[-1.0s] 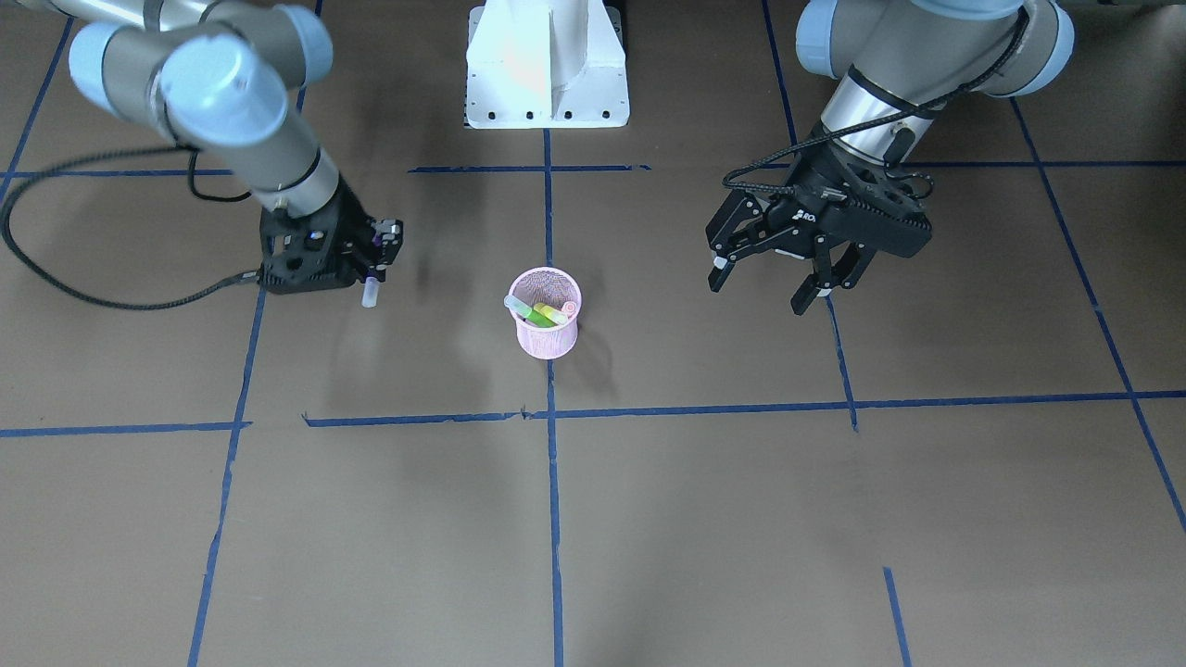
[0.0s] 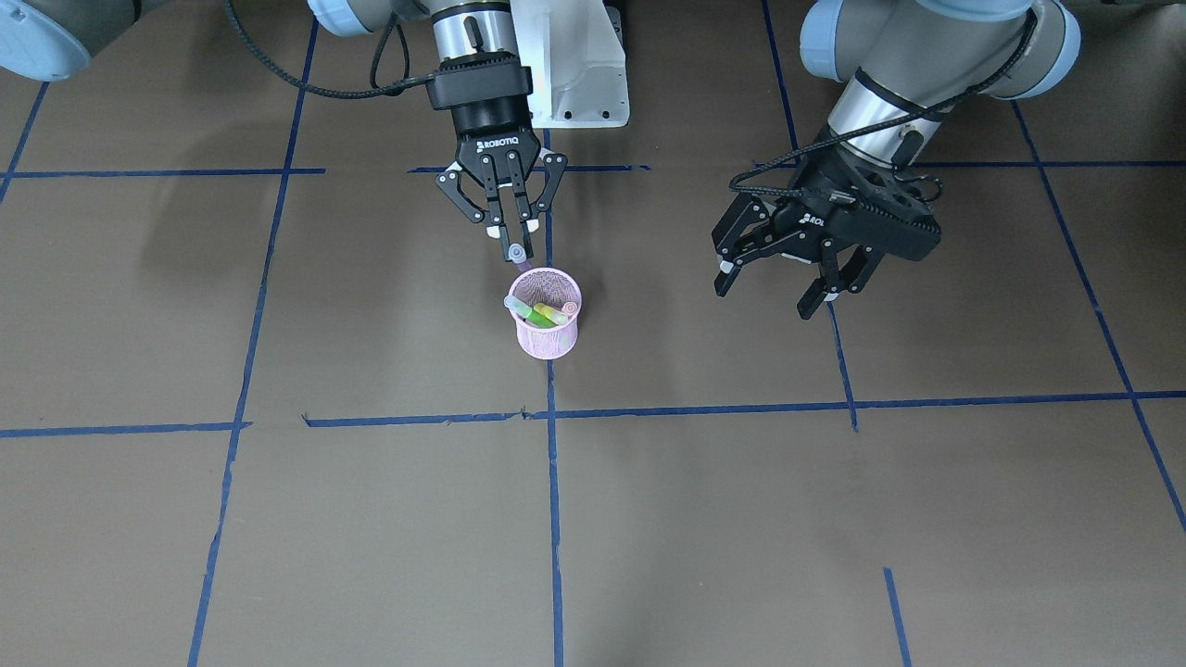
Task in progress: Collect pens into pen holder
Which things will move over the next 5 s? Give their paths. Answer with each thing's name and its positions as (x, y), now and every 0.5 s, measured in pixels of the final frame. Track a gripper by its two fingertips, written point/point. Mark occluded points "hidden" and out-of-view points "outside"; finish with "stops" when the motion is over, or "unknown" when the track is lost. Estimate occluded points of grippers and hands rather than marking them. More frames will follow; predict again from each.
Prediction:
purple highlighter pen: (519, 250) (533, 284) (536, 280) (539, 282) (544, 307) (547, 319) stops
robot's left gripper: (797, 315)/(720, 293) (798, 317)/(721, 296) (798, 317)/(721, 296) (798, 318)/(721, 296) (798, 318)/(721, 297) (799, 318)/(723, 298) (830, 329)/(752, 311) (930, 359)/(848, 343) (1105, 360)/(1011, 341) outside outside
robot's right gripper: (527, 260)/(511, 263) (540, 283)/(525, 286) (542, 282)/(528, 285) (542, 270)/(526, 273) (565, 249)/(503, 262) (567, 218)/(488, 241) (508, 281)/(427, 304) (352, 363)/(259, 380) (129, 389)/(21, 406) outside outside

